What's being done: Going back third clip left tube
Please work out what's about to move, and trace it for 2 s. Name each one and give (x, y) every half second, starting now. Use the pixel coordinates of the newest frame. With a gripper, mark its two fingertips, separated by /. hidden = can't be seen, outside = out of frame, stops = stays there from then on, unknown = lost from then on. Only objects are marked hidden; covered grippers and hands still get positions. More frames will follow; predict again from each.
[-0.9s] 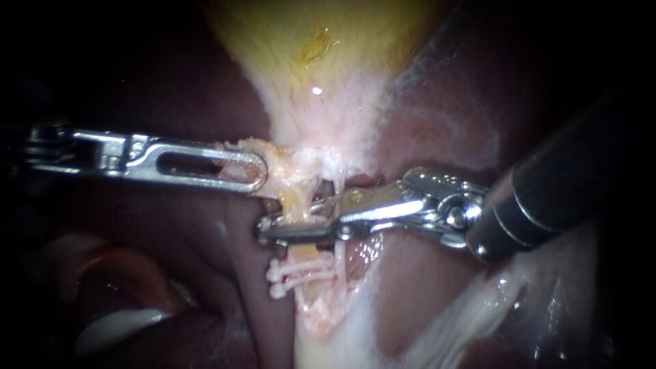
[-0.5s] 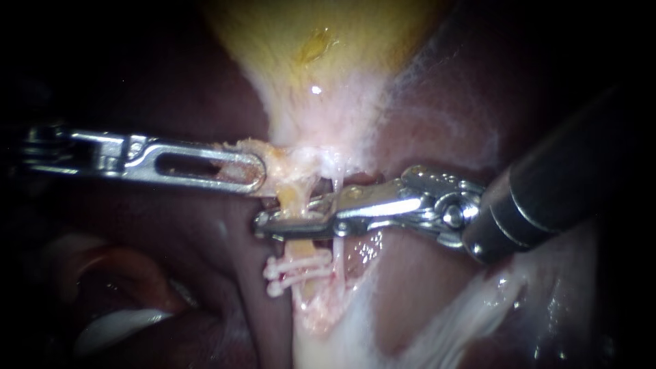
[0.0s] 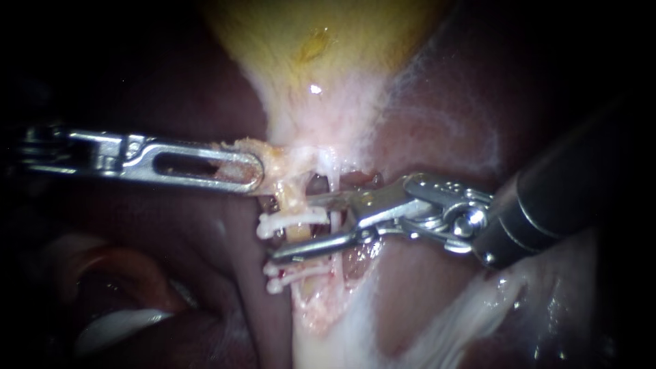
white surgical clip: (291, 220) (284, 221) (285, 221) (290, 222) (303, 225)
yellowish duct tube: (294, 223) (290, 223) (291, 223) (296, 224) (309, 225)
left gripper: (262, 174)/(259, 168) (260, 174)/(257, 168) (261, 173)/(258, 167) (269, 171)/(266, 165) (292, 168)/(288, 163)
right gripper: (275, 208)/(272, 255) (330, 179)/(334, 238) (400, 173)/(404, 239) (415, 171)/(421, 238) (414, 173)/(420, 241)

